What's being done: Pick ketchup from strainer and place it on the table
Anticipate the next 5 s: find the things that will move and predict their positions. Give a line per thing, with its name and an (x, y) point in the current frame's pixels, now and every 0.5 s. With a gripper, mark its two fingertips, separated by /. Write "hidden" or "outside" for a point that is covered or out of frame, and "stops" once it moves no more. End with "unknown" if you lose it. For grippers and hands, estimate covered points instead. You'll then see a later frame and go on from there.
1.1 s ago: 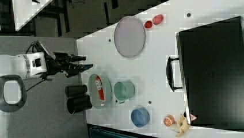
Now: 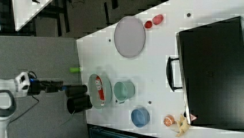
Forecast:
red ketchup bottle: (100, 89) (100, 89) (100, 89) (100, 89) (100, 89) (94, 89) (89, 86) (100, 74) (111, 62) (121, 58) (131, 67)
black robot gripper: (63, 83)/(67, 88) (75, 85)/(79, 89) (87, 87)/(91, 90) (99, 90)/(102, 91) (100, 89)/(103, 91) (95, 89)/(98, 91) (91, 87)/(95, 88) (101, 76)/(106, 78) (112, 65)/(117, 67) (122, 61)/(127, 64) (132, 70)/(137, 72)

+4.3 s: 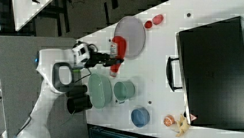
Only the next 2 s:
red ketchup bottle: (118, 55) (128, 64) (137, 73) (142, 75) (144, 74)
black robot gripper: (119, 58)/(124, 61) (128, 67)/(134, 69) (138, 76)/(144, 77) (136, 74)/(145, 78) (133, 71)/(144, 76)

